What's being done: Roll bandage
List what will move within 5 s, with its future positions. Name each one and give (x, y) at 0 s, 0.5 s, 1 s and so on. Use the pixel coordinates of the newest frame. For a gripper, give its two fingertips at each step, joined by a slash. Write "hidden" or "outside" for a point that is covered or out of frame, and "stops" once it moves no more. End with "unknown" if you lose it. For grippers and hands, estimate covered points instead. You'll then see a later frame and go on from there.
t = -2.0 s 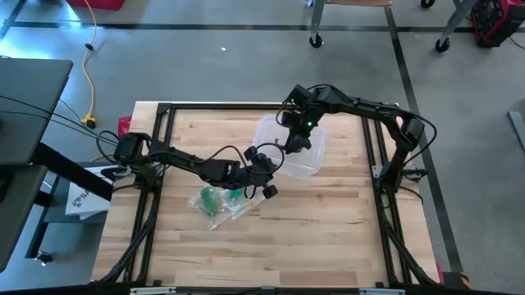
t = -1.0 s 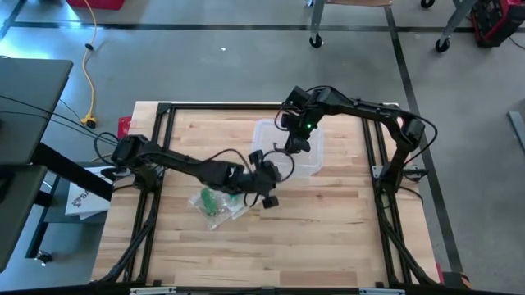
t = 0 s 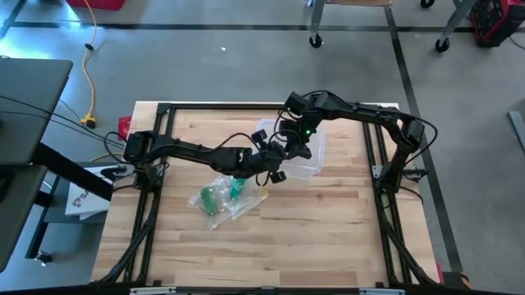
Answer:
clear lid with black handle: (290, 145) (291, 142) (297, 147) (307, 178) (319, 225) stops
bagged teal bandage roll: (241, 194) (241, 194) (241, 194) (241, 193) (242, 191) (241, 190) (240, 188) (241, 187) (241, 184) (251, 202) (289, 142)
robot's left gripper: (282, 147)/(283, 149) (282, 155)/(283, 157) (273, 160)/(274, 162) (251, 161)/(252, 162) (254, 173)/(255, 175) (260, 184)/(261, 186) (260, 194)/(261, 196) (239, 213)/(238, 221) (243, 201)/(242, 209) (247, 204)/(247, 204) (279, 146)/(279, 146)
robot's right gripper: (287, 160)/(286, 153) (288, 153)/(288, 152) (293, 144)/(293, 143) (313, 219)/(312, 217) (320, 233)/(319, 231) (315, 226)/(313, 217) (315, 226)/(312, 216) (310, 223)/(307, 213) (311, 222)/(309, 212) (322, 229)/(320, 218) (332, 219)/(331, 208)

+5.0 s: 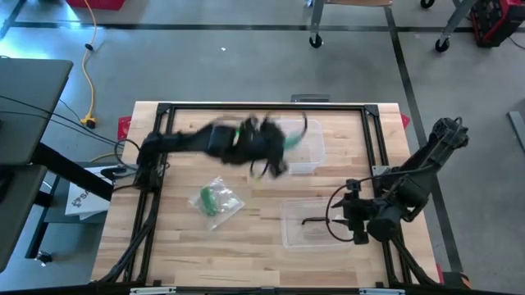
bagged teal bandage roll: (289, 142) (283, 120) (278, 134) (275, 143) stops
bagged green bandage roll: (215, 202) (215, 202) (215, 202) (215, 202) (215, 202) (214, 200) (236, 180) (240, 177) (242, 181) (245, 188) (247, 188)
robot's left gripper: (279, 146)/(279, 146) (278, 122)/(278, 122) (265, 141)/(265, 141) (271, 134)/(277, 137) (245, 177)/(251, 185) (206, 206)/(209, 210) (246, 200)/(247, 201) (208, 176)/(208, 177) (223, 185)/(223, 185) (224, 198)/(224, 198) (226, 188)/(226, 188)
robot's right gripper: (332, 219)/(331, 208) (336, 225)/(335, 213) (338, 226)/(337, 214) (338, 226)/(336, 214) (336, 222)/(334, 210) (330, 224)/(328, 212) (308, 224)/(306, 212) (266, 209)/(264, 199) (256, 194)/(252, 186) (260, 197)/(256, 190) (265, 197)/(260, 185)

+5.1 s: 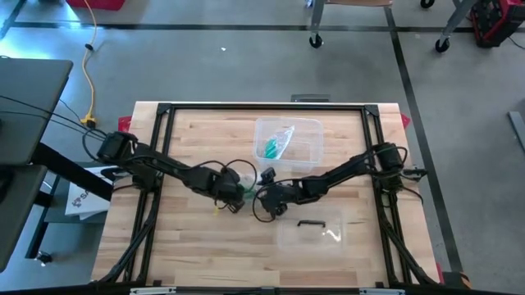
clear lid with black handle: (312, 227) (310, 231) (307, 235) (306, 237) (306, 237) (306, 237) (306, 237) (306, 237) (303, 207) (299, 170) (294, 134)
bagged green bandage roll: (247, 188) (271, 167) (295, 146) (308, 135) (305, 139) (301, 141) (299, 140) stops
robot's left gripper: (230, 192)/(230, 192) (219, 193)/(219, 193) (216, 188)/(216, 188) (222, 191)/(222, 191) (223, 192)/(223, 192) (224, 194)/(224, 194) (226, 197)/(226, 197) (243, 204)/(243, 204) (245, 211)/(245, 211) (247, 204)/(247, 204) (233, 171)/(233, 171)
robot's right gripper: (263, 195)/(258, 184) (257, 195)/(257, 194) (287, 153)/(287, 153) (304, 136)/(304, 136) (308, 130)/(308, 130) (309, 132)/(307, 123) (313, 181)/(314, 167) (322, 238)/(321, 226) (305, 241)/(305, 232) (298, 215)/(298, 214) (295, 137)/(295, 137)

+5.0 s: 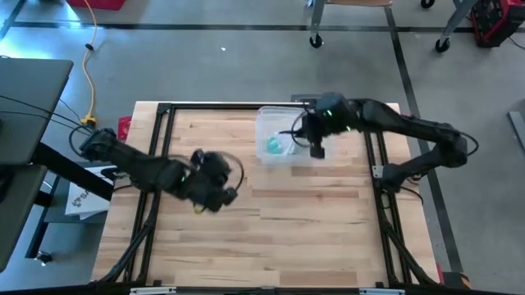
clear plastic box: (290, 140) (290, 140) (291, 138) (294, 136) (297, 134) (298, 132) (295, 131) (291, 132) stops
clear lid with black handle: (294, 134) (292, 134) (292, 133) (295, 130) (298, 128) (298, 126) (295, 126) (292, 126) stops
bagged teal bandage roll: (277, 142) (277, 141) (279, 140) (282, 136) (284, 135) (284, 132) (282, 131) (279, 132) stops
bagged green bandage roll: (296, 139) (296, 139) (297, 137) (301, 135) (304, 133) (304, 131) (301, 130) (298, 130) stops
robot's left gripper: (233, 171)/(233, 171) (234, 141)/(234, 141) (242, 136)/(242, 136) (245, 136)/(245, 136) (253, 141)/(253, 141) (275, 121)/(275, 121) (270, 121)/(270, 121) (264, 118)/(264, 118) (236, 133)/(236, 133) (205, 142)/(205, 142) (205, 151)/(205, 151)
robot's right gripper: (295, 137)/(295, 137) (289, 138)/(289, 137) (290, 134)/(290, 133) (295, 131)/(295, 129) (299, 131)/(299, 122) (314, 126)/(315, 122) (312, 119)/(312, 119) (284, 131)/(284, 131) (300, 126)/(300, 126) (343, 159)/(343, 159) (332, 169)/(332, 169)

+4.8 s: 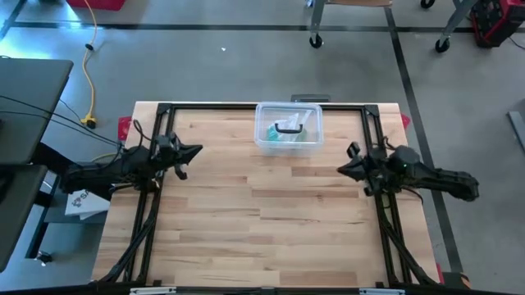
robot's right gripper: (337, 170)/(337, 170) (330, 161)/(330, 161) (330, 154)/(330, 154) (330, 161)/(330, 161) (330, 167)/(330, 167) stops

